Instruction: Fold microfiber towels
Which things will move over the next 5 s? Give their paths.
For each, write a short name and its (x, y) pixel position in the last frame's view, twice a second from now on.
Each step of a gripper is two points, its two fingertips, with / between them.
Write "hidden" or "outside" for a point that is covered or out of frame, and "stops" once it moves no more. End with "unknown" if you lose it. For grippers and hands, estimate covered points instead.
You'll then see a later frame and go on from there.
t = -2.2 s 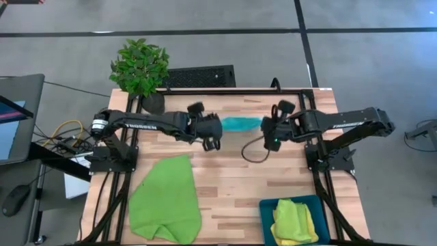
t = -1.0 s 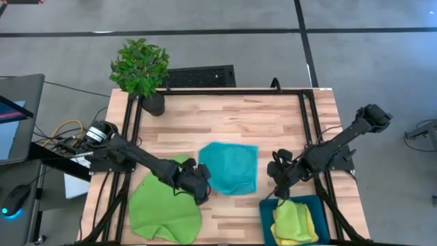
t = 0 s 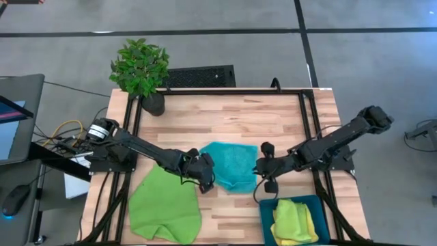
teal microfiber towel: (231, 166) (231, 166) (231, 166) (231, 165) (230, 165) (230, 165) (229, 164) (228, 160) stops
robot's left gripper: (210, 172)/(210, 172) (213, 171)/(213, 171) (217, 169)/(217, 169) (219, 167)/(219, 167) (215, 166)/(215, 166) (213, 169)/(213, 169) (208, 169)/(208, 169) (207, 158)/(207, 158) (208, 148)/(208, 148) (207, 143)/(210, 146) (205, 151)/(208, 158)
robot's right gripper: (253, 173)/(253, 169) (240, 183)/(238, 173) (233, 188)/(231, 178) (237, 189)/(236, 181) (239, 187)/(238, 184) (238, 187)/(238, 187) (240, 178)/(240, 178) (244, 157)/(244, 157) (246, 148)/(246, 147) (246, 150)/(247, 144) (246, 151)/(248, 142)

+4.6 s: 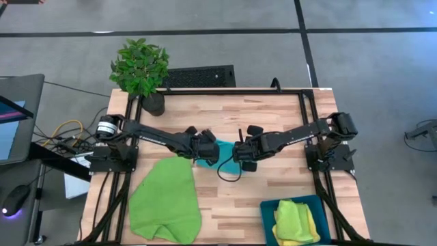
teal microfiber towel: (227, 157) (228, 157) (228, 157) (228, 156) (229, 156) (233, 156) (238, 158) (241, 159) (244, 161) stops
robot's left gripper: (206, 141)/(210, 145) (204, 157)/(205, 164) (204, 161)/(205, 168) (201, 159)/(202, 166) (203, 159)/(203, 159) (215, 158)/(215, 158) (230, 157)/(230, 157) (238, 161)/(238, 161) (240, 162)/(240, 162) (246, 163)/(246, 163) (247, 161)/(246, 165)
robot's right gripper: (246, 150)/(247, 143) (247, 154)/(248, 144) (249, 170)/(249, 160) (250, 171)/(250, 160) (251, 172)/(251, 163) (247, 164)/(248, 158) (250, 159)/(251, 154) stops

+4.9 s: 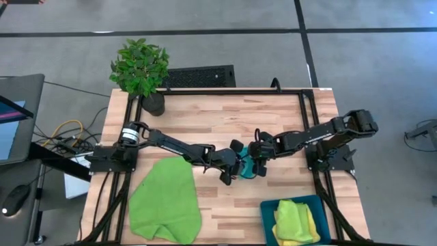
robot's left gripper: (246, 162)/(245, 164) (249, 158)/(247, 164) (236, 159)/(236, 166) (231, 164)/(231, 172) (228, 164)/(228, 171) (228, 164)/(228, 171) (228, 164)/(228, 171) (225, 162)/(226, 169) (240, 167)/(240, 174) (241, 159)/(242, 166) (246, 150)/(247, 157)
robot's right gripper: (252, 159)/(253, 154) (253, 154)/(254, 149) (253, 171)/(252, 166) (250, 170)/(250, 165) (250, 166)/(250, 161) (249, 169)/(249, 164) (249, 166)/(249, 166) (254, 158)/(255, 158) stops

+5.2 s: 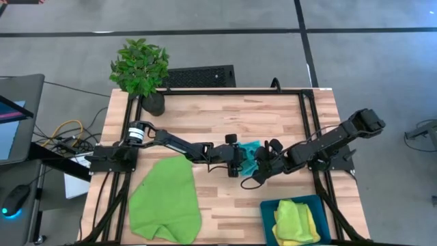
teal microfiber towel: (248, 158) (248, 158) (249, 157) (249, 157) (248, 157) (247, 157) (248, 156) (254, 163) (263, 178) (275, 194) (286, 210)
robot's left gripper: (247, 151)/(247, 157) (251, 151)/(251, 158) (255, 148)/(255, 155) (251, 147)/(251, 154) (242, 156)/(243, 163) (240, 157)/(241, 164) (238, 159)/(239, 167) (236, 171)/(237, 178) (235, 177)/(236, 185) stops
robot's right gripper: (254, 159)/(255, 159) (255, 164)/(256, 161) (257, 165)/(260, 157) (261, 169)/(261, 160) (262, 174)/(258, 166) (258, 168)/(254, 162) (257, 166)/(256, 164) (262, 170)/(262, 170) (276, 184)/(276, 184) (295, 207)/(295, 207) (304, 224)/(304, 224)

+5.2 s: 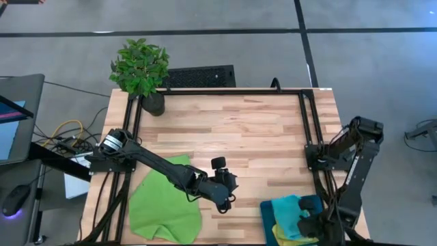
green microfiber towel: (167, 202) (167, 202) (167, 202) (167, 202) (167, 202) (167, 202) (167, 202) (173, 194) (199, 172) (214, 159) (214, 159)
robot's left gripper: (237, 177)/(238, 185) (237, 177)/(238, 185) (237, 179)/(238, 187) (225, 187)/(225, 195) (197, 201)/(198, 208) (171, 210)/(175, 217) (162, 200)/(167, 205) (170, 190)/(173, 195) (195, 164)/(198, 170) (214, 148)/(216, 154) (211, 173)/(211, 180)
robot's right gripper: (304, 232)/(304, 231) (303, 241)/(301, 237) (299, 242)/(296, 231) (297, 239)/(292, 225) (261, 204)/(261, 190) (237, 190)/(238, 177) stops

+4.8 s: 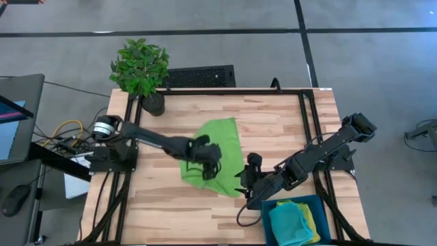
robot's left gripper: (216, 156)/(217, 163) (205, 184)/(206, 192) (200, 181)/(202, 187) (198, 181)/(200, 187) (199, 184)/(199, 184) (200, 185)/(200, 185) (195, 188)/(195, 190) (195, 183)/(196, 188) (195, 183)/(196, 183) (200, 177)/(201, 177) (213, 171)/(213, 171)
robot's right gripper: (235, 188)/(235, 175) (235, 188)/(235, 175) (233, 188)/(234, 175) (233, 185)/(234, 172) (232, 184)/(233, 171) (231, 180)/(232, 167) (231, 180)/(232, 167) (231, 180)/(232, 167) (232, 181)/(232, 168) (229, 181)/(229, 169) (223, 190)/(222, 178)

